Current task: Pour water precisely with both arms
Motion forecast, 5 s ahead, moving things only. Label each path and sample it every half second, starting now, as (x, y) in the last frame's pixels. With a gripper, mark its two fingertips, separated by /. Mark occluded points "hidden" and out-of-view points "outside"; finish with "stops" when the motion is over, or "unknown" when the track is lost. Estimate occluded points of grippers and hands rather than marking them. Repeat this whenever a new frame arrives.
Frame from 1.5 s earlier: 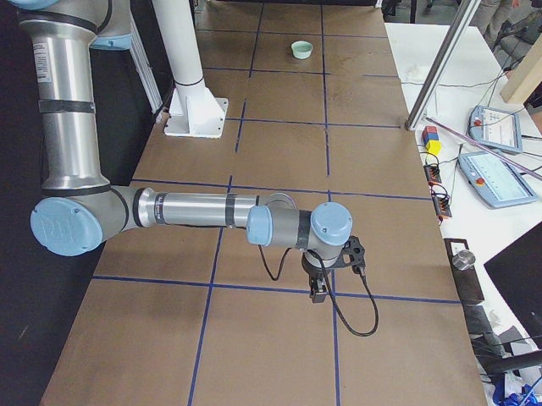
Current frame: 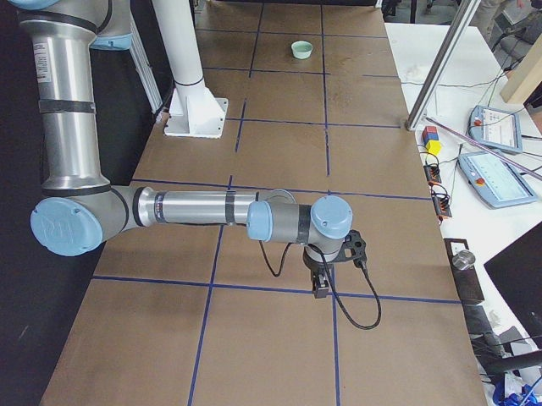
light green bowl: (302, 50) (302, 50) (302, 50) (302, 50) (305, 52) (311, 56) (316, 60) (319, 73) (315, 94) (310, 110) (308, 115)
robot's left gripper: outside/(306, 5) (307, 16)/(305, 22) (299, 38)/(299, 44) (297, 45)/(297, 50) (297, 49)/(297, 50) (298, 51)/(298, 51) (309, 57)/(309, 57) (313, 71)/(313, 71) (305, 95)/(305, 95) (304, 108)/(304, 108) (303, 111)/(303, 112)

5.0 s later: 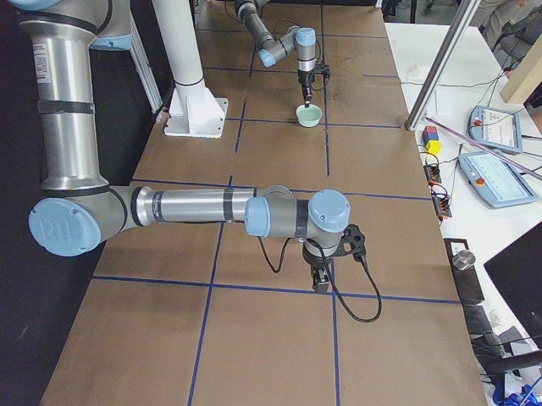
robot's left gripper: (303, 112)/(303, 112) (302, 110)/(303, 114) (301, 96)/(304, 106) (300, 79)/(301, 88) stops
robot's right gripper: (310, 256)/(316, 286) (310, 255)/(317, 285) (314, 237)/(324, 265) (312, 205)/(320, 230) (296, 186)/(299, 209) (283, 192)/(284, 214) (283, 210)/(283, 231) (289, 222)/(288, 243) (296, 224)/(294, 245) (300, 221)/(299, 241) (303, 216)/(302, 237)

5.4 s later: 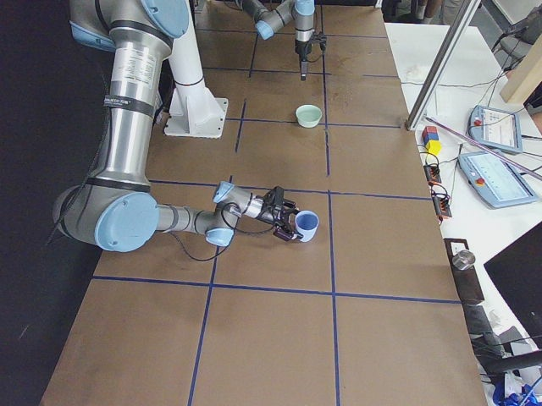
light blue cup: (306, 226) (306, 226) (307, 225) (308, 223) (310, 221) (316, 202) (321, 179) (321, 150) (321, 126) (319, 118) (317, 110)
robot's right gripper: (305, 217)/(303, 237) (307, 218)/(305, 238) (310, 217)/(309, 237) (312, 218)/(310, 236) (314, 214)/(313, 232) (318, 198)/(320, 212) (324, 177)/(330, 185) (325, 150)/(331, 155) (319, 118)/(325, 117) (315, 106)/(320, 100) (316, 109)/(321, 101)

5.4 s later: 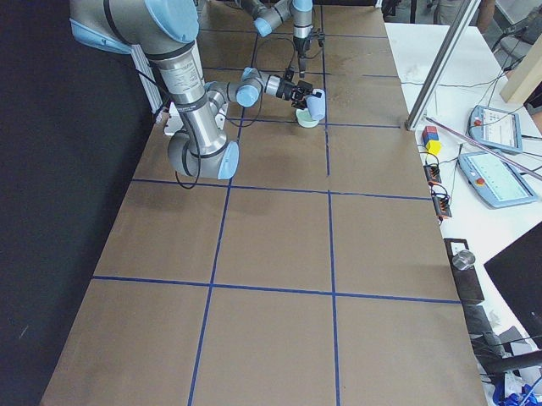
light blue cup: (316, 104) (316, 105) (316, 105) (316, 106) (316, 105) (316, 105) (316, 104) (318, 106) (320, 108) (322, 117) (323, 144)
robot's right gripper: (317, 108)/(321, 98) (318, 111)/(323, 98) (319, 113)/(323, 98) (318, 112)/(322, 97) (318, 112)/(322, 97) (318, 112)/(322, 97) (318, 111)/(322, 96) (319, 106)/(323, 93) (319, 107)/(324, 106) (325, 107)/(327, 118) (331, 135)/(331, 148)

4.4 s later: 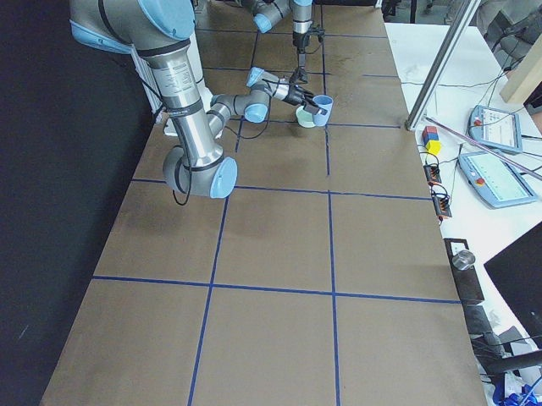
light blue cup: (322, 110) (323, 137) (324, 164) (317, 200) (311, 236) (310, 240) stops
robot's right gripper: (323, 106)/(327, 113) (330, 125)/(331, 138) (326, 166)/(325, 182) (323, 202)/(321, 220) (317, 228)/(315, 246) (315, 234)/(313, 253) (315, 230)/(313, 252) (317, 226)/(315, 248) (321, 217)/(319, 240) (326, 213)/(326, 235) (339, 221)/(342, 246)

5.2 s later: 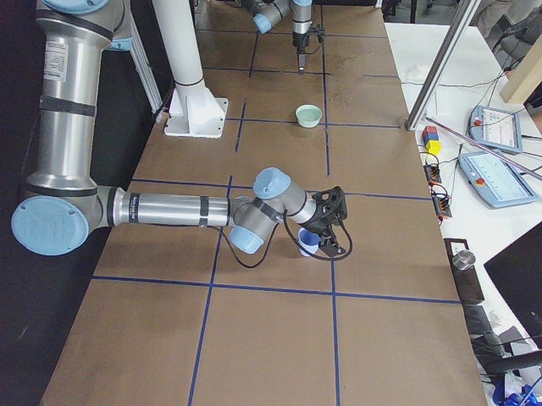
light green bowl: (308, 116) (308, 116) (308, 116) (308, 116) (308, 116) (308, 116) (308, 116) (309, 115) (311, 114) (313, 108) (318, 86)
robot's left gripper: (297, 71)/(298, 79) (297, 72)/(298, 81) (296, 77)/(297, 86) (298, 87)/(300, 96) (302, 96)/(306, 105) (301, 102)/(305, 111) (299, 107)/(303, 115) (300, 112)/(301, 114) (301, 113)/(301, 113) (305, 109)/(306, 109) (312, 92)/(312, 92)
robot's right gripper: (340, 226)/(343, 252) (328, 244)/(333, 272) (316, 240)/(323, 270) (311, 235)/(318, 264) (309, 236)/(316, 266) (308, 237)/(314, 267) (307, 238)/(314, 267) (307, 238)/(314, 267) (307, 238)/(313, 267) (306, 238)/(313, 267) (303, 244)/(309, 274)

